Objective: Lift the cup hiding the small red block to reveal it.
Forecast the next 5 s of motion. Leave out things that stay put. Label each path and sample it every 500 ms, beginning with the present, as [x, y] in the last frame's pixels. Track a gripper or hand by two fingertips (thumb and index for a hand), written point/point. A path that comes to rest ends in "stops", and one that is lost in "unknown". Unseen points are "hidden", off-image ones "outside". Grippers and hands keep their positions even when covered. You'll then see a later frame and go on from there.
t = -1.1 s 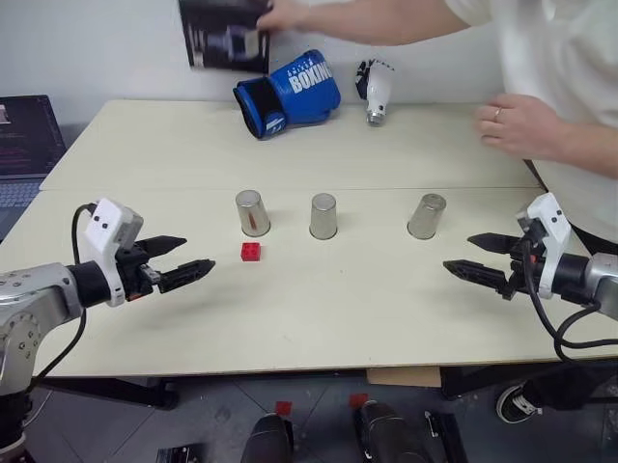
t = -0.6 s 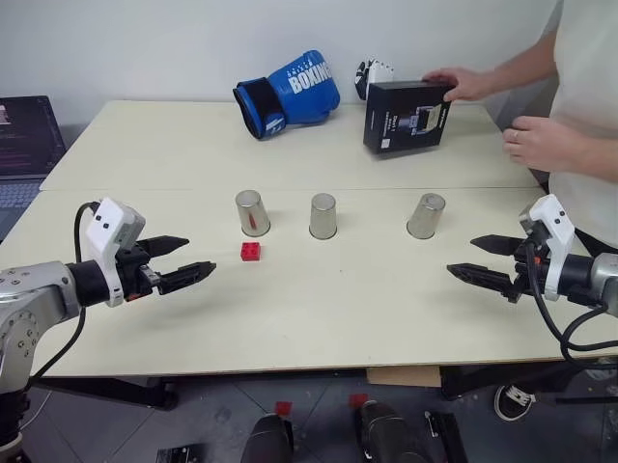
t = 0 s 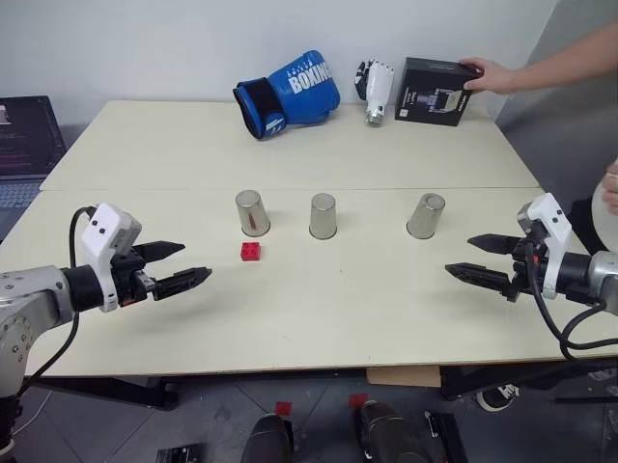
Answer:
black product box: [436, 92] [434, 92] [434, 92] [434, 92] [434, 92] [434, 92] [433, 92] [431, 91] [429, 90] [426, 90] [422, 89]
steel cup: [253, 213] [253, 213] [253, 213] [248, 205] [244, 218] [295, 231] [327, 224] [325, 225] [323, 222] [323, 212] [346, 207]
steel cup: [323, 216] [323, 216] [323, 216] [323, 216] [323, 216] [280, 222] [251, 227] [251, 227] [249, 227] [246, 227] [242, 228]
small red block: [250, 252] [250, 252] [250, 252] [250, 252] hidden hidden hidden hidden hidden [320, 233] [317, 233]
left gripper: [185, 246]/[212, 270] [178, 247]/[205, 272] [176, 249]/[204, 274] [176, 248]/[203, 275] [176, 247]/[203, 274] [175, 247]/[202, 273] [198, 252]/[223, 282] [233, 258]/[258, 292] [255, 252]/[284, 285] [256, 246]/[286, 278] [250, 244]/[280, 275]
right gripper: [467, 241]/[445, 266] [466, 243]/[444, 269] [465, 243]/[444, 269] [465, 242]/[444, 268] [464, 242]/[443, 269] [462, 242]/[441, 269] [426, 248]/[406, 274] [369, 249]/[351, 273] [328, 221]/[311, 237] [329, 204]/[310, 218] [350, 199]/[332, 212]
hand on the left: [463, 87]/[460, 62] outside outside [373, 152]/[362, 139] [253, 222]/[224, 205] [308, 233]/[278, 219] [384, 204]/[364, 195] [442, 180]/[435, 177] outside outside outside
hand on the right: [607, 169]/[603, 180] [609, 193]/[604, 205] [614, 195]/[611, 208] outside [438, 171]/[419, 181] [292, 214]/[264, 229] [372, 148]/[352, 154] [533, 80]/[524, 80] [584, 191]/[576, 195] [599, 199]/[591, 202] [603, 203]/[593, 207]

